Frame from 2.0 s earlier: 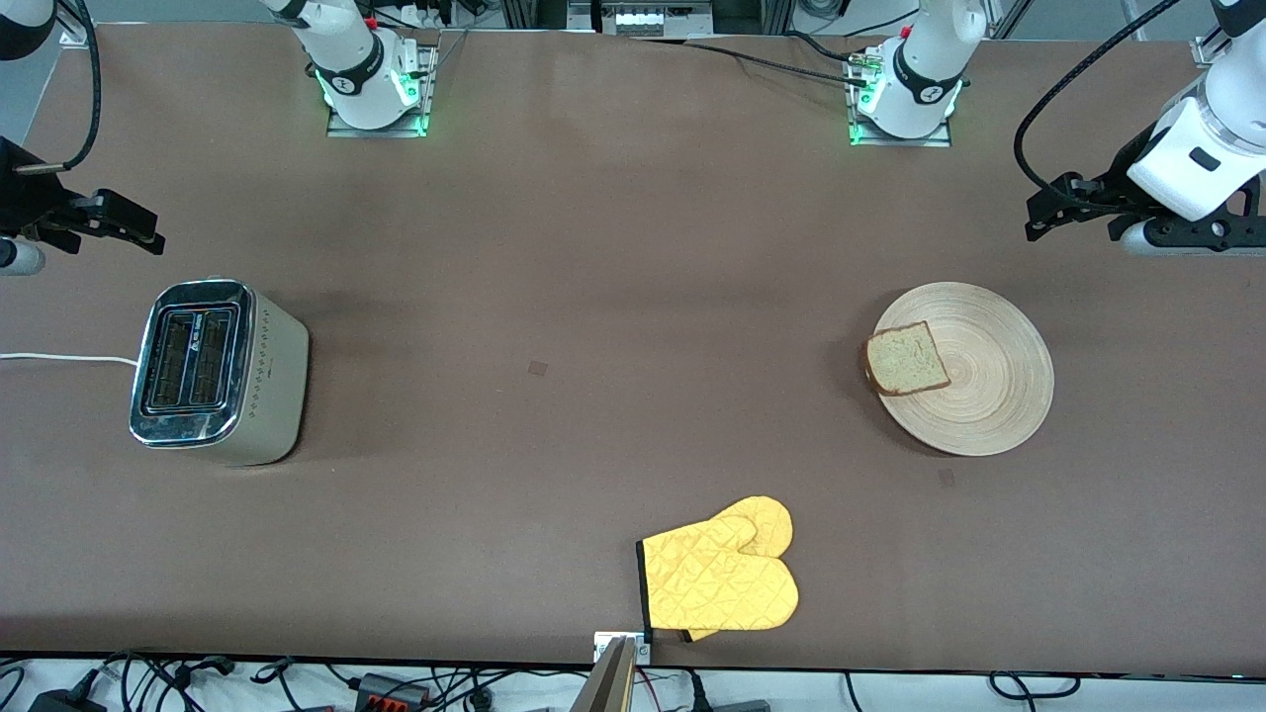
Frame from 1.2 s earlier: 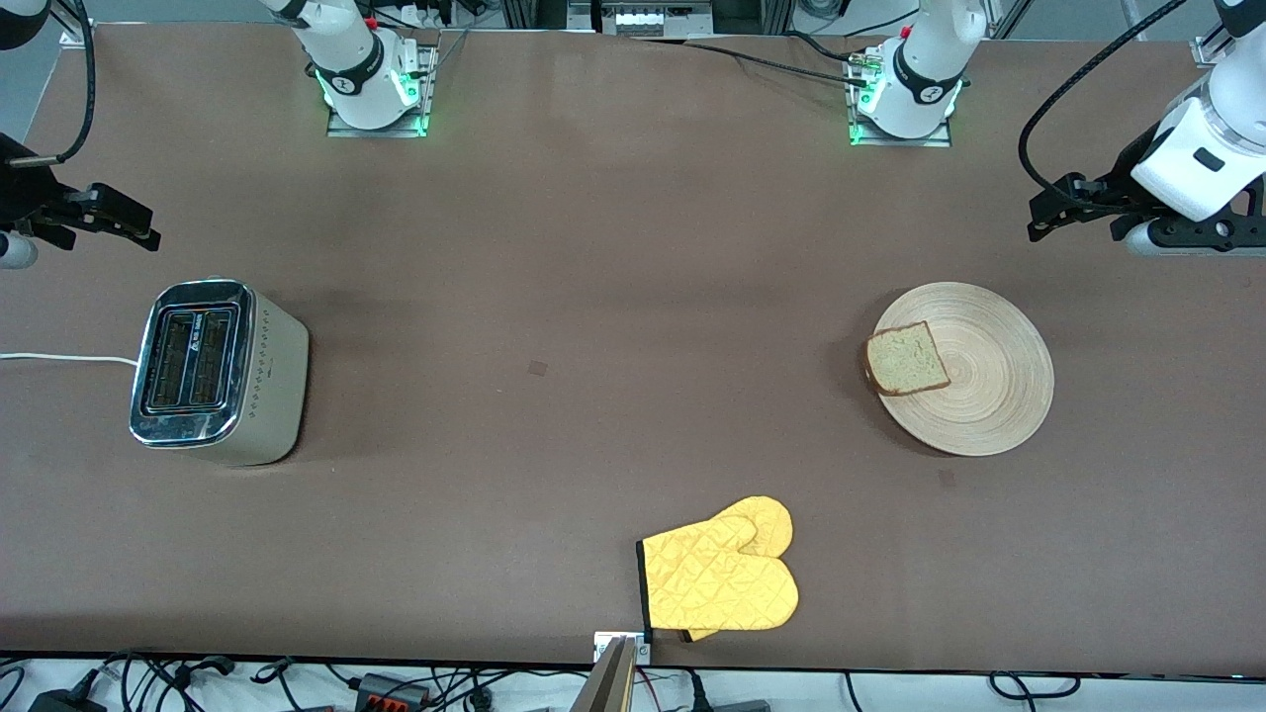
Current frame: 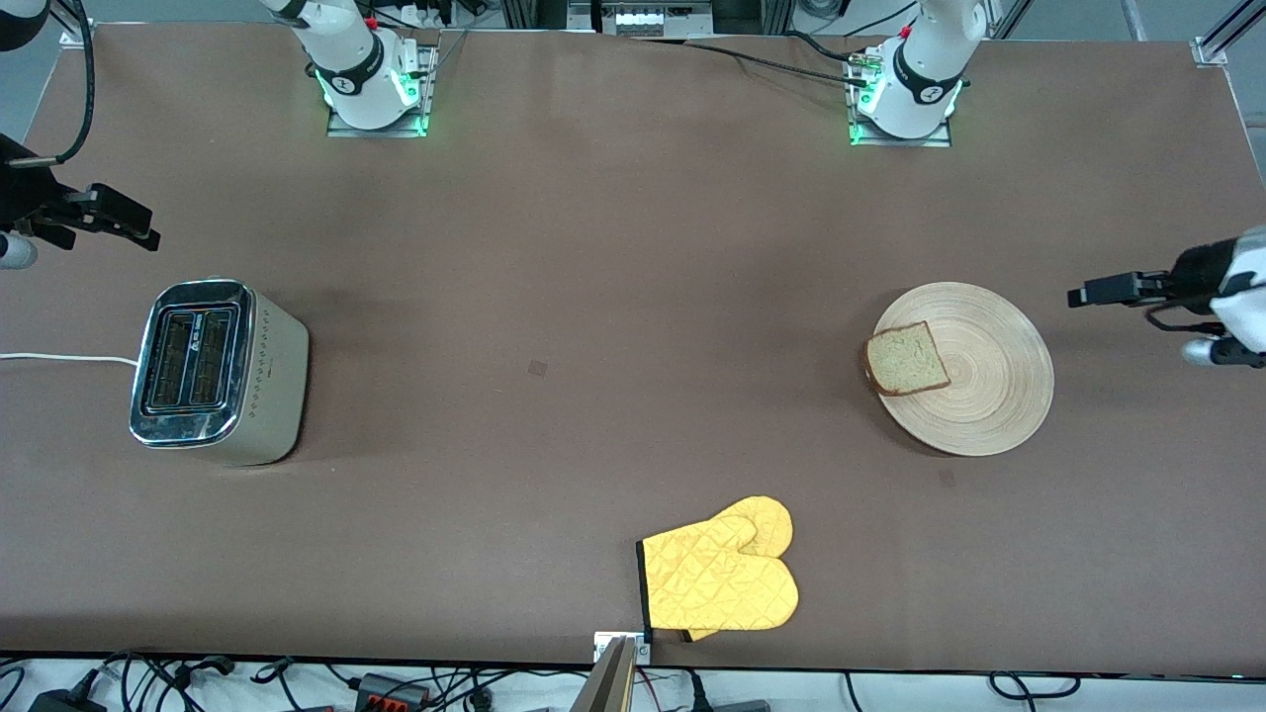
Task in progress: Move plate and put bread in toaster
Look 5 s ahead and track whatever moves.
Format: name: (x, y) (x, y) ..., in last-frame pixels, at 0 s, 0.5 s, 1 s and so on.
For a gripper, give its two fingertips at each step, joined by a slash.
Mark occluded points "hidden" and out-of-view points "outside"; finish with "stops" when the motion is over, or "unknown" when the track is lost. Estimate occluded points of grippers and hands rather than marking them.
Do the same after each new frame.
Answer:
round wooden plate: (963, 368) (963, 368) (963, 368) (963, 368) (963, 368) (963, 368) (963, 368) (963, 368) (953, 372) (920, 381) (852, 369)
slice of bread: (906, 360) (906, 360) (906, 360) (906, 360) (906, 360) (906, 360) (906, 360) (903, 360) (893, 364) (857, 373) (789, 353)
robot's left gripper: (1069, 300)/(1124, 300) (1057, 320)/(1084, 326) (1032, 350)/(1053, 357) (1036, 349)/(1055, 359) (1029, 354)/(1046, 362) (1025, 353)/(1041, 360) (1025, 354)/(1033, 358) (1029, 355)/(1032, 356) (1025, 358)/(1027, 360) (996, 367)/(997, 368) (936, 363)/(937, 364)
robot's right gripper: (77, 242)/(153, 243) (72, 241)/(149, 243) (75, 242)/(151, 244) (73, 240)/(149, 243) (82, 242)/(159, 243) (142, 262)/(211, 257) (206, 285)/(275, 275) (198, 292)/(267, 282) (196, 292)/(265, 283) stops

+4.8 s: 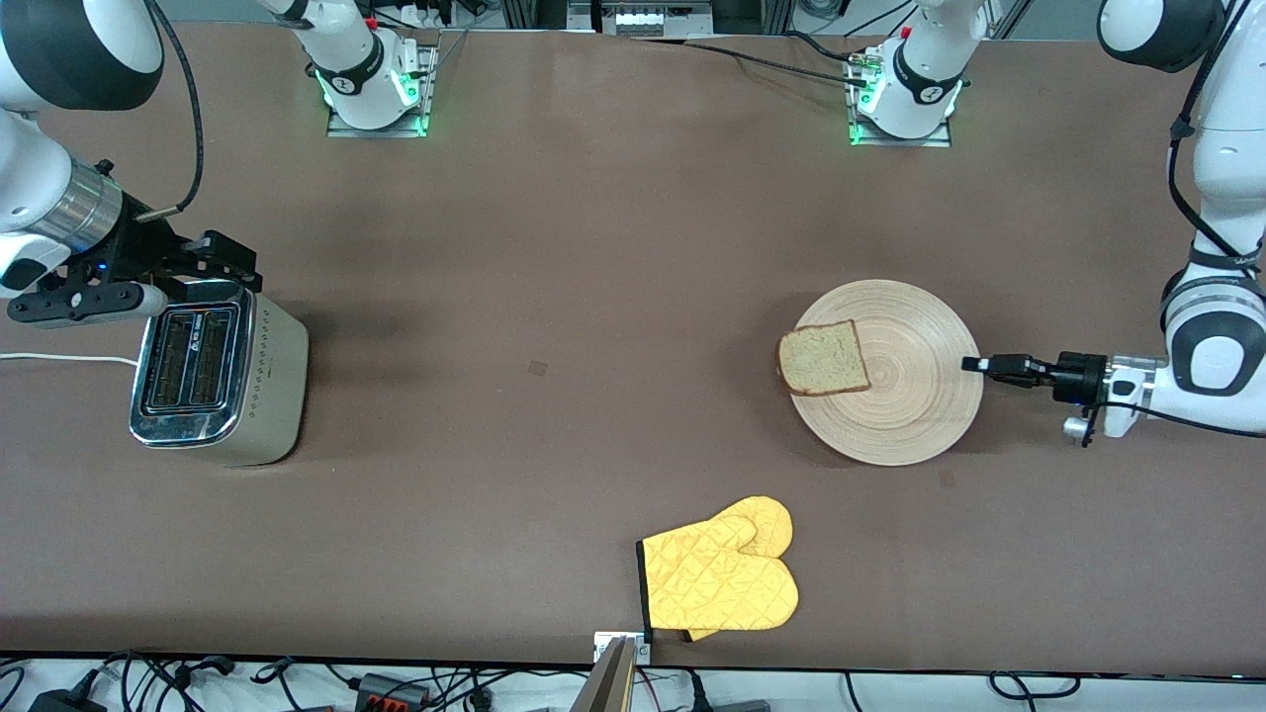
round wooden plate: (886, 372) (797, 364) (703, 363) (624, 361) (593, 355) stops
slice of bread: (823, 358) (735, 345) (642, 344) (564, 346) (534, 341) (533, 343) stops
robot's left gripper: (960, 363)/(961, 365) (882, 364)/(882, 365) (783, 368)/(784, 369) (691, 354)/(692, 356) (671, 349)/(673, 350) (661, 347)/(664, 349) (684, 360)/(689, 363) (781, 372)/(785, 375) (928, 374)/(937, 381) (1025, 342)/(1050, 357) (1011, 287)/(1081, 317)
robot's right gripper: (187, 293)/(256, 286) (188, 297)/(257, 289) (189, 301)/(258, 293) (197, 320)/(267, 312) (237, 335)/(303, 326) (284, 331)/(348, 331) (319, 329)/(383, 325) (382, 352)/(440, 349) (451, 368)/(499, 364) (476, 366)/(516, 362) (488, 365)/(503, 364)

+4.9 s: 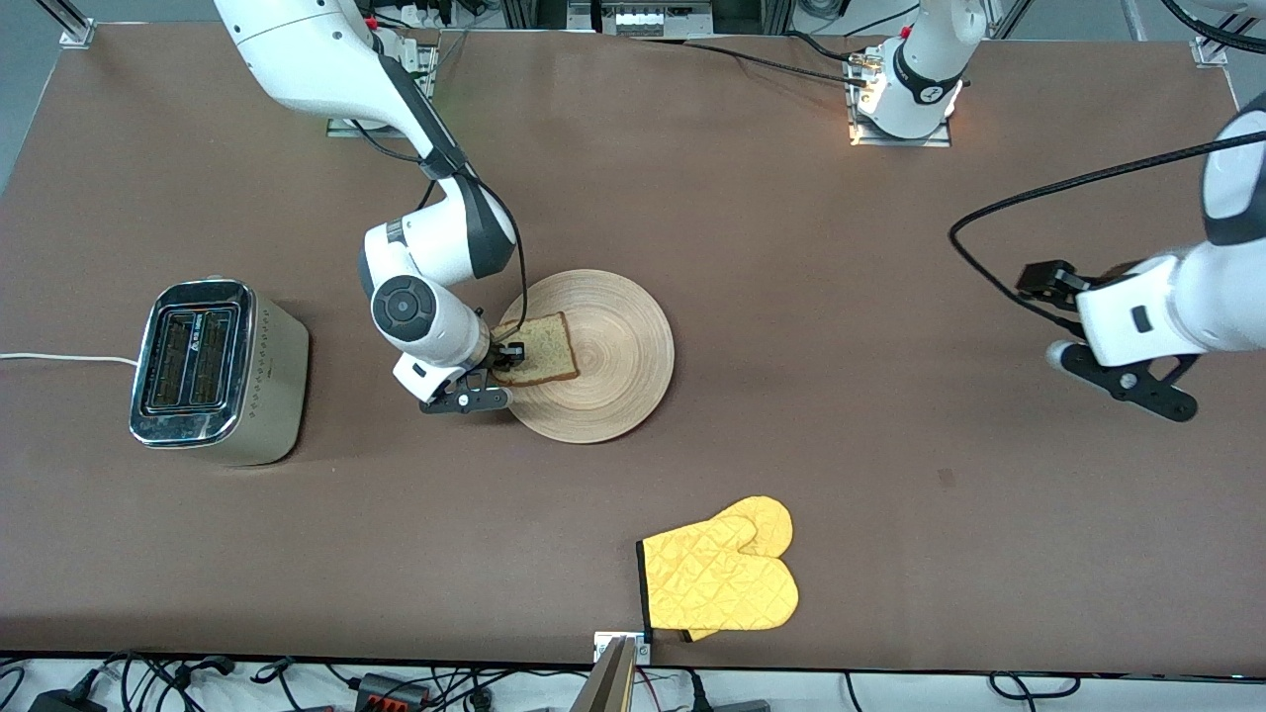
slice of bread: (532, 350) (507, 354) (415, 347) (296, 336) (229, 329) (185, 324) (166, 322) (166, 324) (171, 329) (176, 334) hidden
robot's left gripper: (1023, 293)/(1089, 324) (974, 254)/(1047, 278) (985, 264)/(1061, 285) (1024, 277)/(1100, 279) (1018, 277)/(1095, 276) (1018, 278)/(1094, 276) (1017, 275)/(1092, 274) stops
robot's right gripper: (485, 365)/(506, 364) (488, 361)/(492, 361) (378, 350)/(383, 350) (242, 322)/(248, 323) (130, 322)/(137, 323) (127, 341)/(133, 341) (133, 340)/(140, 340) (130, 345)/(136, 345) (141, 345)/(147, 345) (139, 350)/(158, 351) (117, 348)/(193, 353)

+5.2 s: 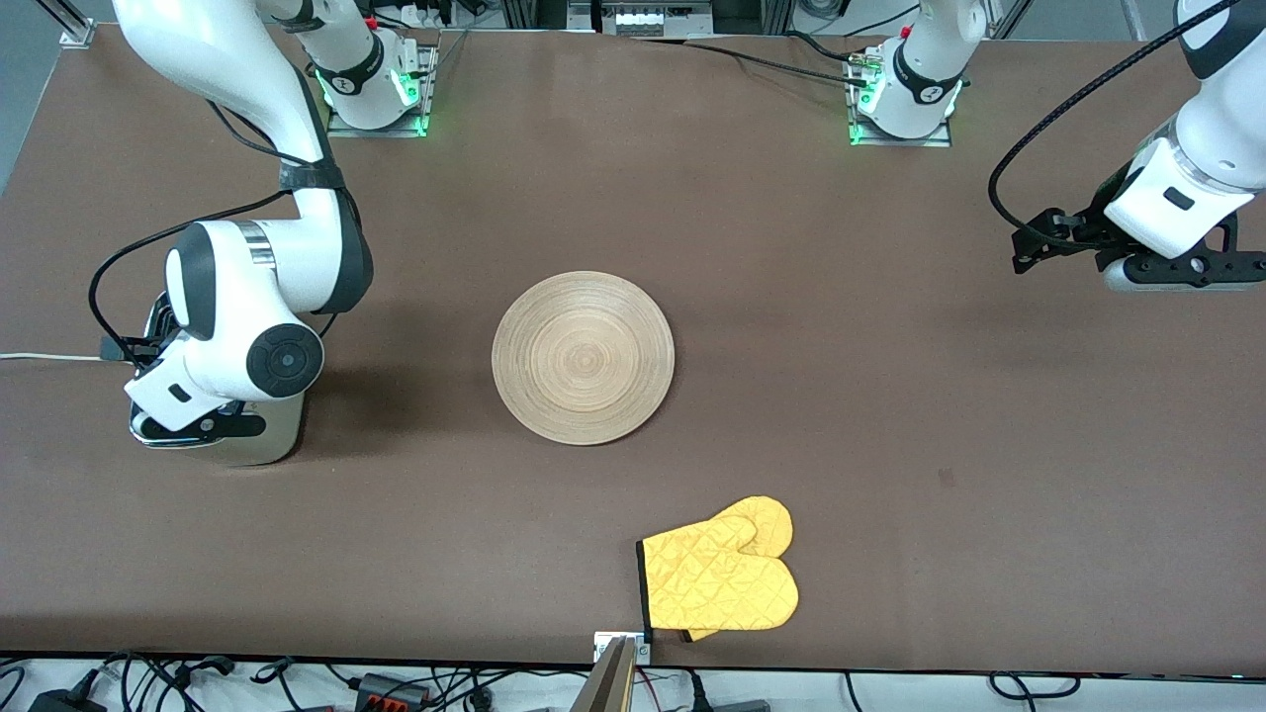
robot's right gripper: (127, 347)/(207, 352) (157, 331)/(239, 343) (200, 324)/(279, 335) (175, 324)/(247, 339) (73, 332)/(146, 343) (80, 320)/(154, 328) (92, 289)/(165, 294) (96, 282)/(169, 286) (99, 277)/(172, 281) stops

